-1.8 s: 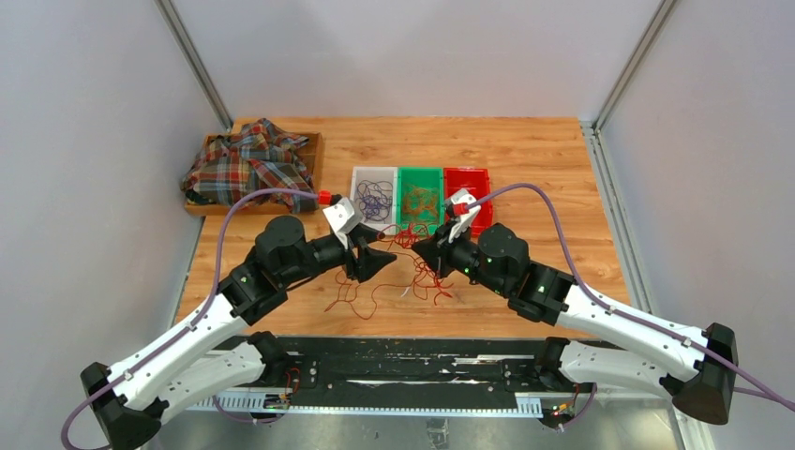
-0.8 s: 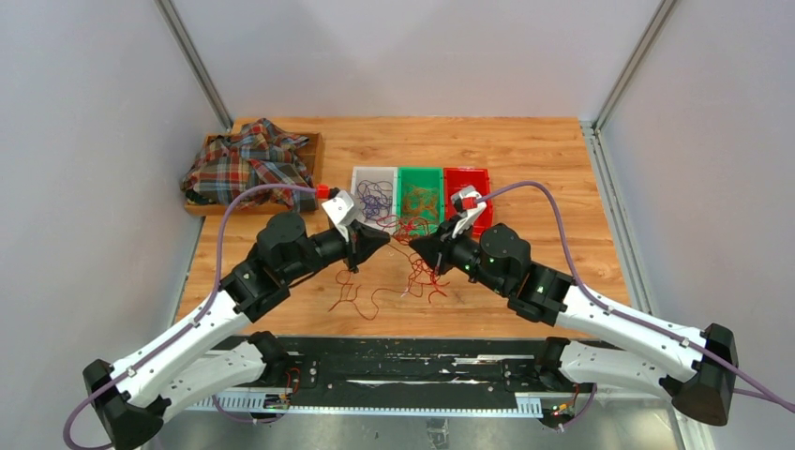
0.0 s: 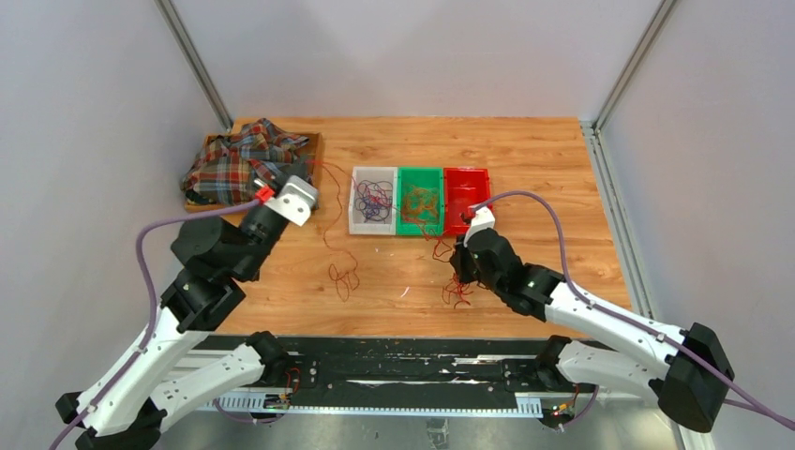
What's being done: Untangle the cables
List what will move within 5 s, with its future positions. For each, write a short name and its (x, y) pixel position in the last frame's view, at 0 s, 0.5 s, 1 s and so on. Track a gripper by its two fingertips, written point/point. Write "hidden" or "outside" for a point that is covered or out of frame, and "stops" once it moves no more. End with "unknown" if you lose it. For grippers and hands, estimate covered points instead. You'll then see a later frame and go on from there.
red cable: (353, 229) (296, 128) (323, 121) (351, 116) (356, 119) (355, 126) (353, 133) (369, 134) (396, 136) (485, 169) (496, 199)
red cable: (447, 266) (437, 268) (429, 277) (421, 285) stops
red cable: (457, 291) (453, 298) (438, 300) (423, 302) stops
robot's left gripper: (310, 155)/(310, 155) (255, 65)/(255, 65) (304, 54)/(304, 54) (324, 47)/(324, 47) (330, 47)/(330, 47) (329, 50)/(329, 50) (333, 48)/(333, 48) (335, 49)/(335, 49) (379, 105)/(379, 105) (462, 171)/(462, 172) (465, 170)/(471, 208)
robot's right gripper: (452, 258)/(452, 258) (447, 272)/(447, 272) (406, 267)/(422, 257) (389, 238)/(409, 215) (358, 209)/(373, 191) (362, 218)/(373, 199) (378, 213)/(399, 192) (365, 212)/(377, 192) (413, 161)/(414, 161) (479, 155)/(480, 155) (489, 156)/(490, 156)

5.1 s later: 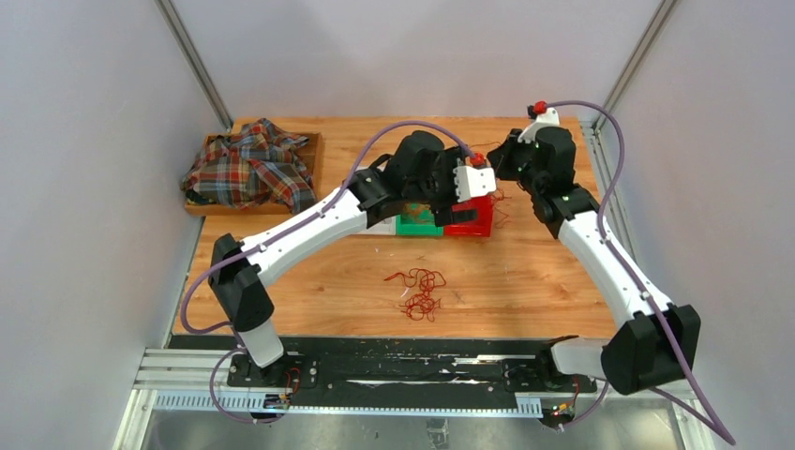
red cable: (496, 203) (481, 173) (472, 164) (470, 183) (469, 195) (467, 206) stops
red cable: (419, 287) (419, 287) (419, 287) (419, 287) (419, 287) (419, 287) (419, 287) (419, 287) (419, 287) (419, 287) (415, 262)
red cable: (420, 302) (420, 302) (420, 302) (420, 302) (420, 302) (420, 302) (420, 302) (420, 302) (420, 302) (420, 302) (414, 275)
robot's left gripper: (461, 170)/(468, 211) (393, 166)/(402, 211) (352, 154)/(372, 192) (339, 151)/(363, 189) (332, 150)/(359, 185) (334, 150)/(360, 185) (337, 153)/(362, 187) (360, 225)/(372, 256) (401, 261)/(405, 287) (414, 268)/(416, 279) (415, 271)/(415, 271)
robot's right gripper: (489, 154)/(489, 154) (489, 136)/(490, 136) (482, 127)/(483, 127) (480, 154)/(480, 154) (479, 192)/(480, 192) (461, 198)/(476, 197) (459, 175)/(483, 174) (444, 220)/(468, 215) (470, 235)/(495, 232) stops

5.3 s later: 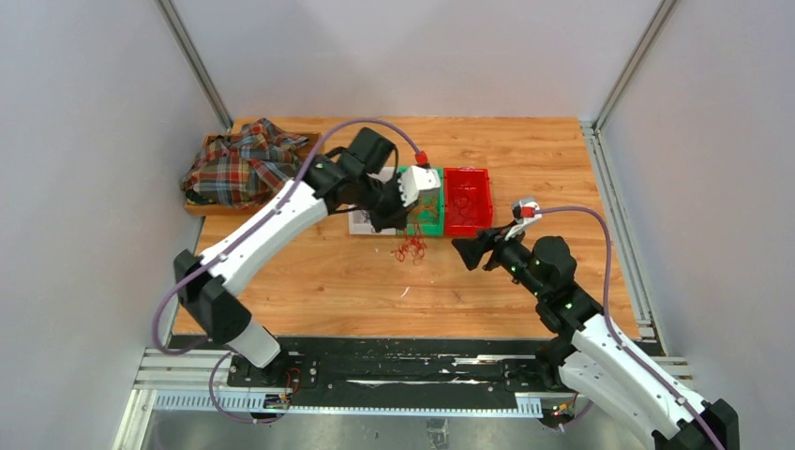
red cable: (411, 239) (392, 256) (388, 246) (385, 243) (378, 240) (372, 224) (372, 210) (374, 211) (360, 165) (346, 119) (325, 82)
red cable: (409, 250) (396, 269) (394, 256) (395, 250) (371, 275) (361, 264) (364, 249) (366, 265) (368, 264) stops
robot's left gripper: (407, 228)/(407, 228) (389, 218)/(389, 218) (384, 223)/(384, 223) (388, 228)/(388, 228) (387, 189)/(387, 189) (362, 151)/(362, 151) (366, 161)/(366, 161) (368, 162)/(368, 162) (371, 135)/(371, 135) (327, 27)/(327, 27) outside
robot's right gripper: (453, 240)/(474, 231) (403, 250)/(418, 227) (392, 229)/(410, 211) (380, 217)/(393, 205) (380, 238)/(391, 229) (381, 262)/(393, 254) (370, 222)/(393, 201) (353, 227)/(368, 211) (348, 231)/(354, 227) (366, 262)/(370, 259) (366, 273)/(376, 268)

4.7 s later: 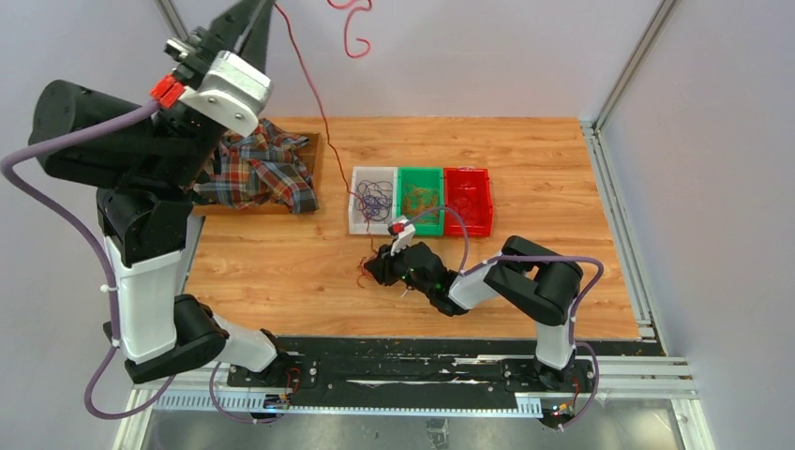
red cable: (338, 99) (315, 69) (283, 115) (352, 135) (421, 134) (481, 129) (492, 121) (496, 105) (494, 107) (494, 109) (483, 150)
red cable: (369, 270) (376, 264) (380, 261) (384, 264) stops
robot's left gripper: outside outside outside (318, 27)/(318, 27) (405, 65)/(405, 65) (484, 65)/(484, 65) (501, 57)/(501, 57) (499, 27)/(499, 27) (499, 39)/(499, 39) (501, 39)/(501, 39) (490, 99)/(490, 99)
robot's right gripper: (364, 264)/(369, 262) (366, 274)/(379, 268) (373, 274)/(390, 265) (357, 236)/(374, 210) (403, 196)/(425, 184) (461, 193)/(489, 191) (478, 212)/(509, 214) (482, 211)/(511, 215) (486, 213)/(514, 219) (494, 212)/(521, 220) (505, 210)/(530, 220)

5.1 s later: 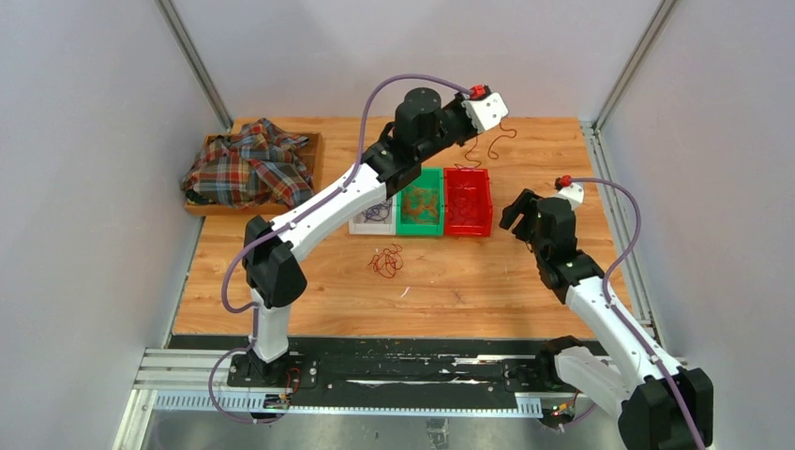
red cable: (482, 154) (475, 181) (470, 202) (468, 205) (468, 205) (468, 205) (468, 205) (468, 205) hidden (468, 205) (468, 205)
red cable: (386, 261) (386, 261) (386, 261) (386, 261) (386, 261) (386, 261) (386, 261) (387, 262) (397, 246) (442, 219) (461, 211)
robot's left gripper: (488, 105)/(488, 105) (473, 140)/(473, 140) (472, 177)/(472, 177) (474, 185)/(474, 185) (468, 188)/(474, 213) (463, 150)/(471, 186) (344, 148)/(367, 174) (311, 178)/(337, 199) (301, 174)/(329, 196) (296, 173)/(325, 196) (293, 168)/(323, 189)
robot's right gripper: (507, 209)/(531, 220) (510, 211)/(533, 222) (513, 210)/(536, 222) (515, 210)/(537, 222) (516, 212)/(536, 223) (508, 208)/(532, 218) (411, 246)/(435, 237) (383, 263)/(395, 255) (393, 243)/(393, 242) (446, 181)/(447, 181) (461, 181)/(462, 181)

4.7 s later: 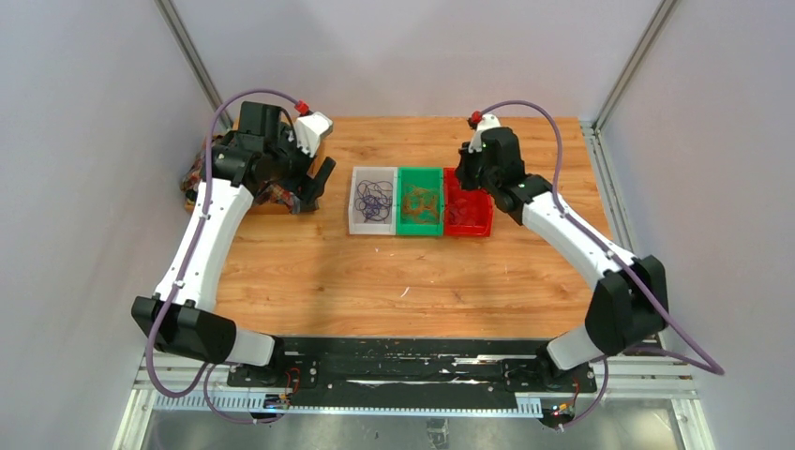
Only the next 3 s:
robot's left gripper: (293, 168)/(323, 191) (289, 163)/(322, 182) (286, 180)/(318, 195) (294, 218)/(325, 229) (294, 217)/(325, 227) (281, 215)/(315, 219) (275, 214)/(310, 216)
robot's right gripper: (456, 173)/(457, 172) (463, 186)/(464, 185) (460, 164)/(485, 158) (530, 213)/(564, 220) (557, 244)/(588, 257) (553, 235)/(584, 248) (531, 226)/(565, 230)

